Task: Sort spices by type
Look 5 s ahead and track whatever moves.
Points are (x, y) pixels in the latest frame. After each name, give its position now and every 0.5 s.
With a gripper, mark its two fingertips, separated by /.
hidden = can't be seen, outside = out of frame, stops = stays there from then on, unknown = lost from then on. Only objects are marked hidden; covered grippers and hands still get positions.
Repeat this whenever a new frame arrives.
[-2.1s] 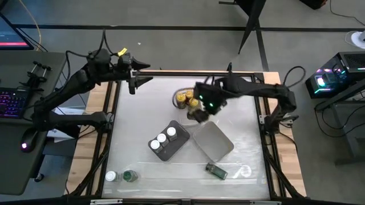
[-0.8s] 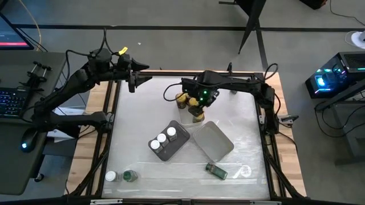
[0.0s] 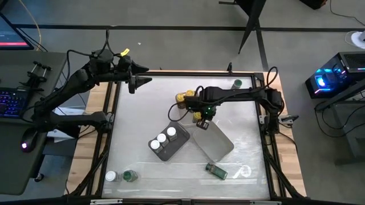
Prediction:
yellow-capped spice jar: (197, 117) (195, 117) (192, 114) (194, 115) (192, 116) (187, 114) (185, 114) (185, 114) (183, 111) (182, 107) (182, 107)
robot's right gripper: (208, 118)/(208, 118) (200, 118)/(200, 118) (197, 116)/(197, 116) (200, 118)/(200, 118) (198, 119)/(198, 119) (193, 117)/(193, 117) (195, 118)/(195, 118) (191, 119)/(191, 119) (187, 115)/(187, 115) (188, 111)/(188, 111) (182, 117)/(182, 117)

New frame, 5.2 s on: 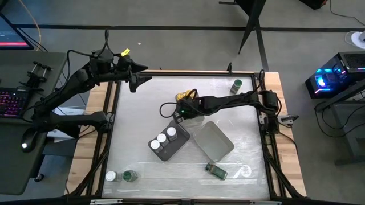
green-capped spice jar: (216, 171) (216, 171) (216, 171) (216, 171) hidden hidden hidden hidden hidden (194, 136) (189, 134)
robot's left gripper: (148, 68)/(152, 77) (148, 69)/(152, 77) (147, 67)/(151, 75) (149, 70)/(152, 78) (151, 74)/(153, 82) (153, 75)/(155, 84) (154, 77)/(156, 85) (155, 77)/(156, 85) (176, 91)/(175, 103) (189, 114)/(182, 127) (189, 121)/(181, 133)
robot's right gripper: (182, 113)/(182, 113) (183, 115)/(183, 115) (201, 125)/(201, 125) (214, 177)/(219, 168) (217, 183)/(222, 170) (218, 182)/(225, 169) (212, 182)/(218, 170) (218, 184)/(221, 177) (208, 151)/(212, 144) (197, 143)/(199, 135) (193, 141)/(193, 134)

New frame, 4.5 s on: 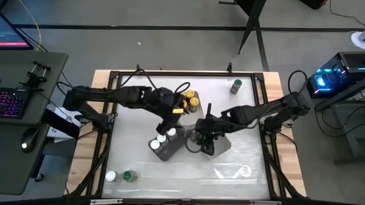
green-capped spice jar: (194, 136) (189, 134) (186, 132) (182, 128) (182, 125) (183, 131) (184, 134) (185, 134) (189, 126) (200, 128) (204, 133)
robot's left gripper: (189, 114)/(182, 127) (189, 121)/(181, 133) (188, 121)/(180, 131) (187, 125)/(178, 135) (190, 122)/(182, 132) (193, 129)/(184, 138) (194, 131)/(186, 139) (192, 132)/(187, 137) (180, 117)/(177, 124) (199, 123)/(197, 130) (198, 128)/(196, 135)
robot's right gripper: (197, 143)/(199, 135) (193, 141)/(193, 134) (192, 139)/(192, 132) (191, 136)/(191, 128) (189, 135)/(189, 128) (191, 140)/(190, 133) (191, 141)/(190, 135) (190, 141)/(190, 135) (210, 131)/(214, 119) (231, 114)/(241, 106) (231, 112)/(241, 104)

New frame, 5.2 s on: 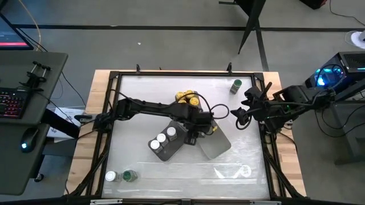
robot's left gripper: (198, 128)/(197, 134) (196, 127)/(195, 136) (199, 130)/(197, 139) (189, 104)/(188, 112) (152, 98)/(152, 98) (143, 98)/(143, 98) (143, 99)/(143, 99) (144, 99)/(144, 99) (148, 100)/(148, 100) stops
robot's right gripper: (231, 111)/(241, 103) (231, 111)/(241, 103) (231, 110)/(241, 102) (222, 132)/(227, 123) (225, 143)/(225, 143) (215, 142)/(215, 142) (209, 133)/(209, 133) (205, 131)/(205, 131) (204, 127)/(204, 127) (203, 128)/(203, 128) (215, 112)/(215, 112)

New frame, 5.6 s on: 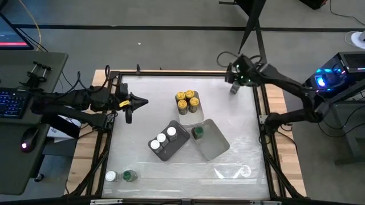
green-capped spice jar: (236, 87) (236, 87) (236, 87) (236, 87) hidden hidden hidden (209, 130) stops
robot's right gripper: (229, 81)/(239, 82) (232, 77)/(243, 83) (232, 83)/(243, 89) (233, 86)/(239, 88) (217, 84)/(223, 83) (212, 121)/(218, 118) (205, 128)/(211, 124) (203, 128)/(212, 123) (203, 124)/(212, 118) (223, 138)/(223, 138) (216, 133)/(216, 133)

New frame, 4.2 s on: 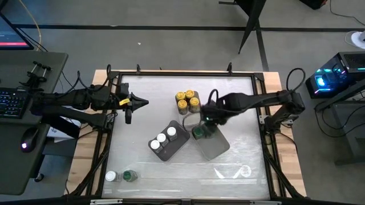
robot's left gripper: (149, 102)/(149, 102) (149, 102)/(149, 102) (149, 102)/(149, 102) (149, 102)/(149, 102) (149, 104)/(149, 104) (142, 137)/(140, 140) (120, 161)/(117, 171) (112, 167)/(111, 178) (109, 166)/(108, 178) (110, 165)/(108, 179) (113, 169)/(110, 183)
robot's right gripper: (210, 126)/(217, 119) (220, 136)/(220, 136) (214, 130)/(214, 130) (212, 126)/(212, 126) (217, 117)/(217, 117) (200, 120)/(200, 120) (200, 121)/(200, 121) (201, 119)/(201, 119) (201, 118)/(201, 118) (201, 117)/(201, 117) (201, 115)/(201, 115)

